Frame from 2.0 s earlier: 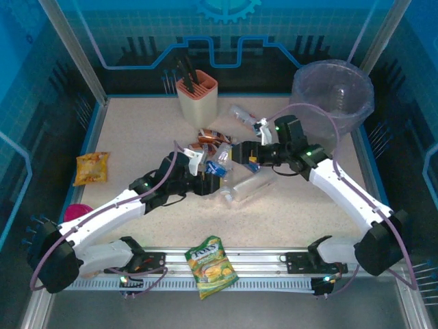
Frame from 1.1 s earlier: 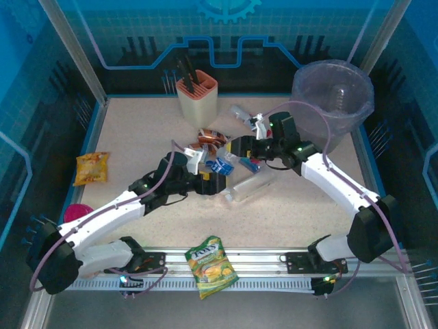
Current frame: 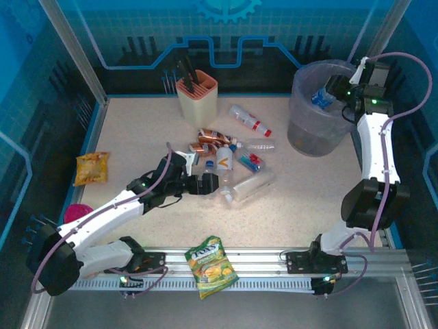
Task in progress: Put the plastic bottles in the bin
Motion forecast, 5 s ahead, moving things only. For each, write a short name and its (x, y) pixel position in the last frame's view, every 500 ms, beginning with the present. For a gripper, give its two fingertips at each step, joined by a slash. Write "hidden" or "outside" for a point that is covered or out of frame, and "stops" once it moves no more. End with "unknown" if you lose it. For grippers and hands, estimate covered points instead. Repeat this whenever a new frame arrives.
small blue-label bottle with blue cap: (209, 180) (209, 180) (209, 180) (209, 179) (209, 176) (213, 172) (219, 168) (223, 164) (227, 159) (267, 129) (306, 100)
robot's left gripper: (197, 180)/(217, 181) (197, 186)/(218, 186) (196, 186)/(217, 186) (198, 189)/(216, 189) (202, 190)/(213, 190) (203, 179)/(213, 180) (217, 174)/(225, 176) (217, 174)/(225, 176) (211, 173)/(227, 176) (202, 173)/(219, 176) (200, 180)/(218, 180)
robot's right gripper: (332, 83)/(344, 89) (314, 101)/(327, 107) (314, 88)/(336, 96) (327, 80)/(353, 88) (293, 119)/(313, 125) (258, 138)/(275, 142) (223, 149)/(236, 154) (224, 147)/(231, 150) (229, 140)/(235, 143) (307, 69)/(314, 72) (331, 65)/(341, 67)

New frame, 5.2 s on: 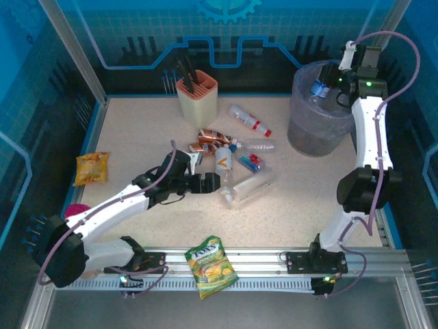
small blue-label bottle with blue cap: (320, 90) (312, 98) (313, 101) (319, 104) stops
large clear bottle with pale label: (252, 186) (252, 186) (252, 186) (252, 186) (255, 186) (260, 186) (261, 184) (263, 177) (264, 169) (295, 132) (340, 87)
robot's left gripper: (201, 182)/(219, 182) (211, 189)/(230, 189) (214, 189)/(232, 188) (221, 182)/(240, 189) (239, 185)/(250, 198) (247, 190)/(254, 200) (245, 187)/(252, 197) (248, 185)/(255, 193) (250, 184)/(256, 192) (235, 166)/(250, 180) (213, 171)/(232, 177)
robot's right gripper: (324, 73)/(333, 75) (306, 88)/(316, 90) (306, 81)/(330, 87) (322, 82)/(348, 88) (310, 110)/(332, 117) (313, 127)/(332, 135) (294, 162)/(308, 174) (277, 158)/(287, 167) (278, 156)/(284, 161) (299, 113)/(309, 115) (366, 57)/(386, 58)

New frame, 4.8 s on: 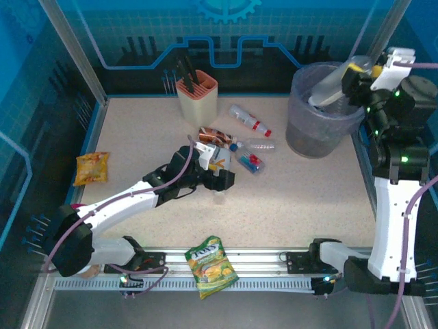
large clear bottle with pale label: (339, 83) (343, 93) (340, 98) (339, 100) (339, 101) (339, 101) (339, 101) (339, 101) (339, 101) (339, 101) hidden
bottle with white and orange label: (220, 172) (220, 172) (220, 172) (221, 171) (221, 169) (221, 163) (226, 160) (234, 159) (239, 154) (268, 129) (316, 93)
robot's left gripper: (217, 169)/(235, 176) (209, 176)/(228, 182) (206, 180)/(226, 185) (208, 179)/(228, 184) (211, 182)/(227, 186) (213, 181)/(225, 184) (218, 174)/(229, 178) (229, 175)/(236, 182) (229, 176)/(236, 182) (224, 175)/(236, 186) (222, 176)/(235, 187)
robot's right gripper: (352, 68)/(370, 69) (354, 64)/(371, 63) (336, 83)/(351, 80) (328, 94)/(348, 91) (327, 81)/(352, 79) (302, 96)/(325, 96) (248, 144)/(263, 146) (232, 146)/(245, 150) (233, 147)/(242, 150) (259, 117)/(271, 118) (326, 67)/(348, 66)

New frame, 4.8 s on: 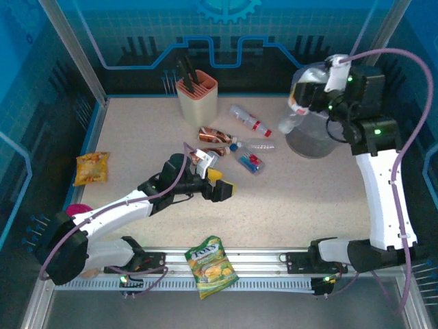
large clear bottle with pale label: hidden (339, 101) hidden hidden hidden hidden (350, 106) stops
bottle with white and orange label: (302, 98) (337, 85) (331, 98) (322, 102) (318, 103) stops
brown coffee bottle: (209, 154) (210, 154) (210, 154) (210, 154) (210, 154) (210, 154) (211, 153) (211, 151) (211, 151) (227, 169) (229, 166)
robot's left gripper: (223, 176)/(236, 187) (219, 177)/(233, 188) (215, 179)/(230, 189) (214, 180)/(229, 189) (207, 167)/(225, 176) (193, 148)/(212, 159) (191, 153)/(205, 163) (191, 157)/(201, 164) (194, 159)/(205, 165) (214, 176)/(223, 180) (216, 175)/(225, 178)
robot's right gripper: (298, 86)/(316, 86) (335, 68)/(355, 66) (320, 91)/(337, 88) (316, 93)/(338, 91) (316, 79)/(344, 78) (298, 116)/(321, 119) (289, 148)/(307, 150) (283, 159)/(298, 163) (262, 145)/(275, 149) (233, 144)/(246, 147) (234, 143)/(239, 145)

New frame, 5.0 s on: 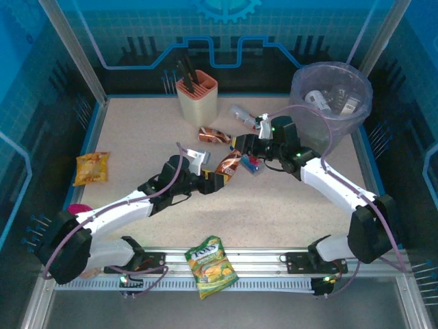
brown coffee bottle: (229, 166) (253, 124) (312, 96) (331, 86) (326, 91) (325, 93) stops
clear bottle with red cap and label: (249, 120) (249, 120) (249, 120) (249, 120) (249, 120) (249, 120) (249, 120) (249, 120) (249, 120) (248, 121) (249, 111)
robot's left gripper: (216, 175)/(225, 178) (215, 172)/(229, 177) (214, 174)/(229, 179) (214, 175)/(228, 180) (213, 175)/(227, 180) (214, 176)/(228, 180) (209, 172)/(225, 173) (190, 168)/(210, 163) (182, 175)/(201, 169) stops
robot's right gripper: (234, 143)/(239, 145) (261, 100)/(268, 100) (350, 59)/(361, 61) (342, 62)/(351, 65) (344, 70)/(351, 74) (339, 71)/(360, 82) (332, 68)/(356, 76) (273, 91)/(297, 87) (239, 112)/(258, 102) (240, 125)/(256, 117) (244, 124)/(253, 121)

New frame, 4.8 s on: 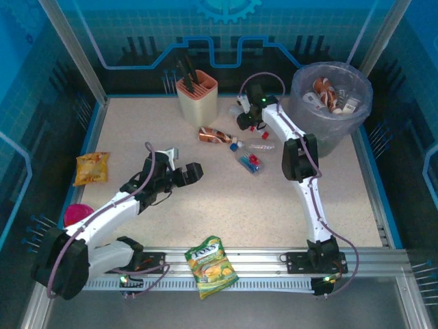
clear bottle with red cap and label: (248, 121) (250, 96) (267, 72) (328, 63) (335, 90) (323, 95) (311, 98) stops
robot's right gripper: (242, 125)/(253, 120) (244, 117)/(252, 114) (256, 71)/(266, 67) (330, 65)/(343, 64) (328, 96)/(342, 97) (326, 90)/(348, 93) (323, 82)/(337, 84) (309, 98)/(320, 99) (310, 82)/(335, 84) (283, 88)/(312, 82) (238, 126)/(255, 109)

